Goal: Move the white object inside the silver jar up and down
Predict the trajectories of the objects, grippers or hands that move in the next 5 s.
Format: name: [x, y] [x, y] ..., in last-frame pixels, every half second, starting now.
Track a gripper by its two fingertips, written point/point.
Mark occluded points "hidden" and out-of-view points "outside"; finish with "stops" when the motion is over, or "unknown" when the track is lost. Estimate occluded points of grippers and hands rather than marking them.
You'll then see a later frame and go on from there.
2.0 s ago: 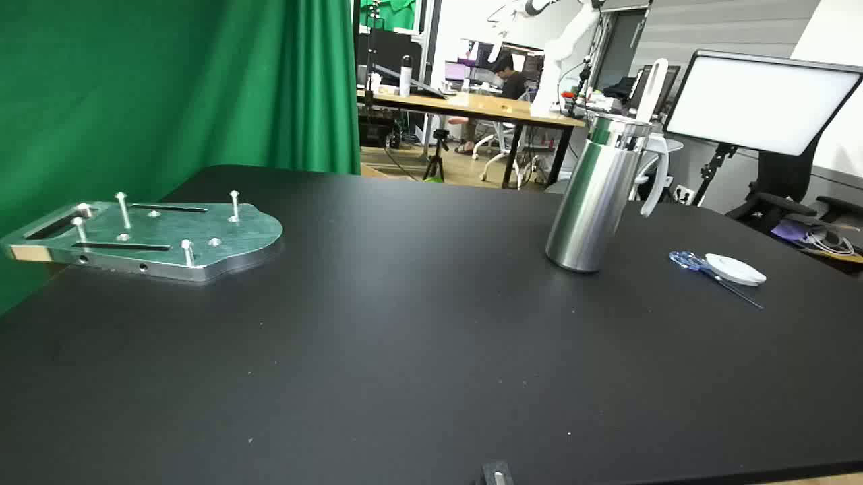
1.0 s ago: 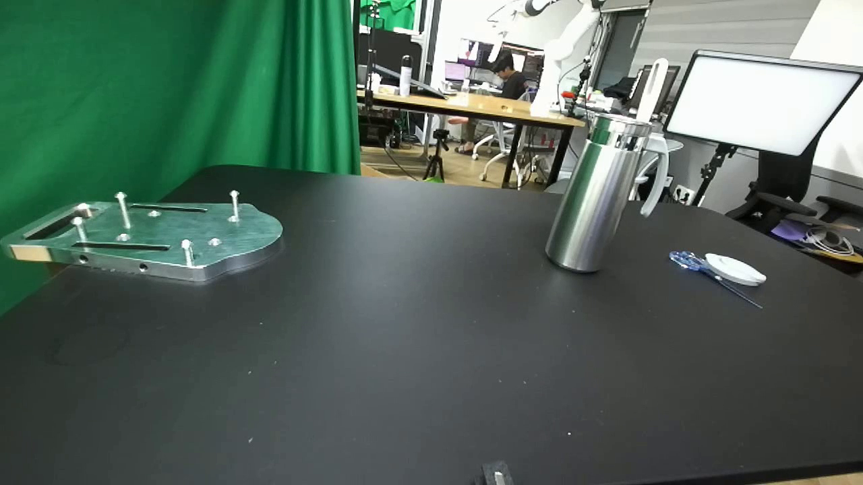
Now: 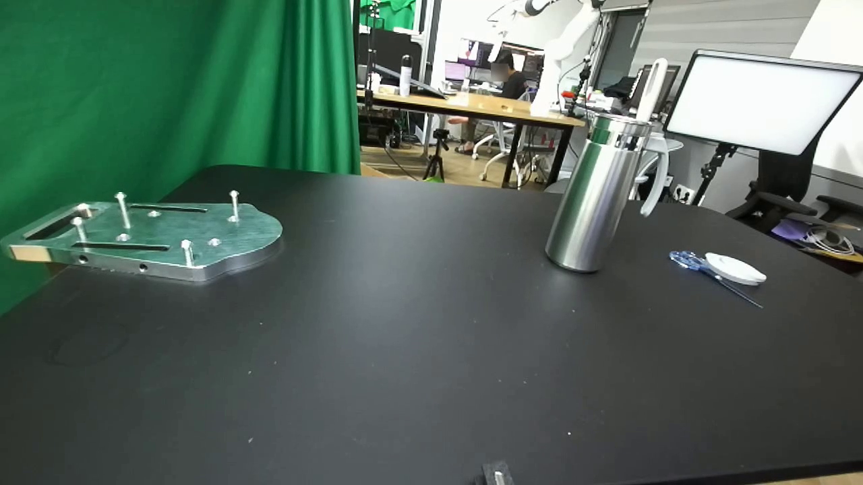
white brush with hooked handle: [619, 151] [619, 151] [619, 151] [619, 151] [619, 151] [619, 151] [619, 151] [619, 151] [618, 151] [627, 127] [638, 100]
gripper: outside [751, 21]/[708, 6] [723, 61]/[681, 47] [709, 73]/[665, 61] [706, 75]/[661, 64] [705, 76]/[661, 65] [691, 87]/[650, 77] [664, 110]/[646, 105] [650, 113]/[643, 111] [670, 77]/[663, 75] [701, 21]/[696, 19]

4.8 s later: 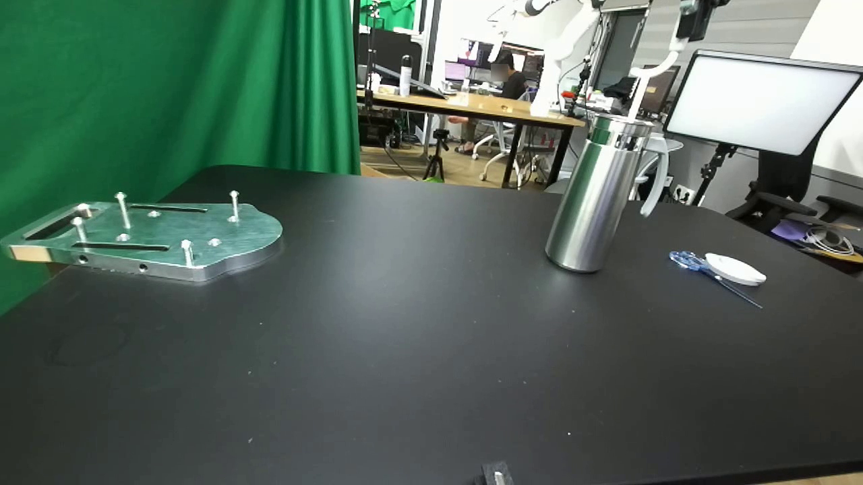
white brush with hooked handle: [638, 102] [639, 96] [623, 136] [621, 132] [639, 71] [621, 135] [621, 118] [637, 58] [636, 78] [630, 117] [647, 66]
gripper: [691, 40]/[685, 38] [694, 30]/[689, 27] [658, 106]/[653, 105] [662, 81]/[658, 80] [692, 4]/[689, 1] [661, 91]/[658, 89] [662, 71]/[659, 69] outside [669, 84]/[666, 82] [659, 106]/[657, 104] outside

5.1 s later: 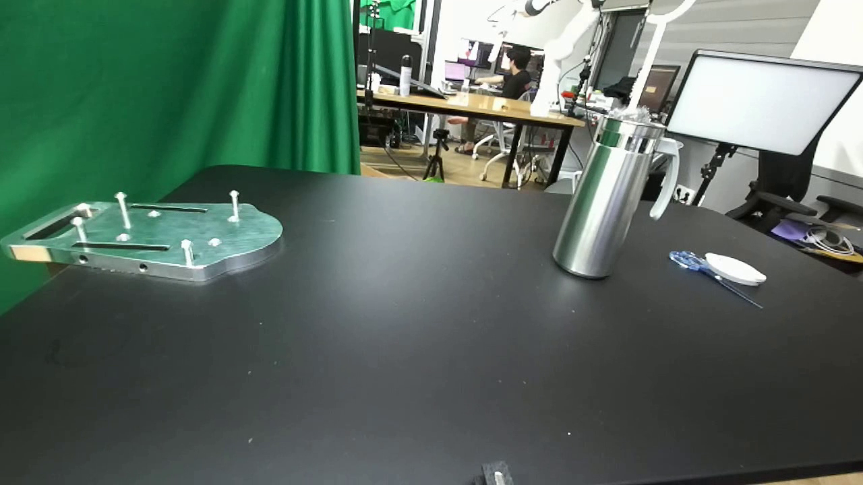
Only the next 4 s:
white brush with hooked handle: [651, 53] [645, 78] [630, 158] [632, 151] [633, 145] [635, 140] [637, 150] [639, 157] [641, 159]
gripper: outside [699, 15]/[699, 10] [663, 105]/[662, 103] [680, 56]/[680, 53] [694, 32]/[694, 29] [677, 82]/[677, 79] [673, 99]/[673, 96] [678, 86]/[678, 72] [701, 53]/[702, 31]

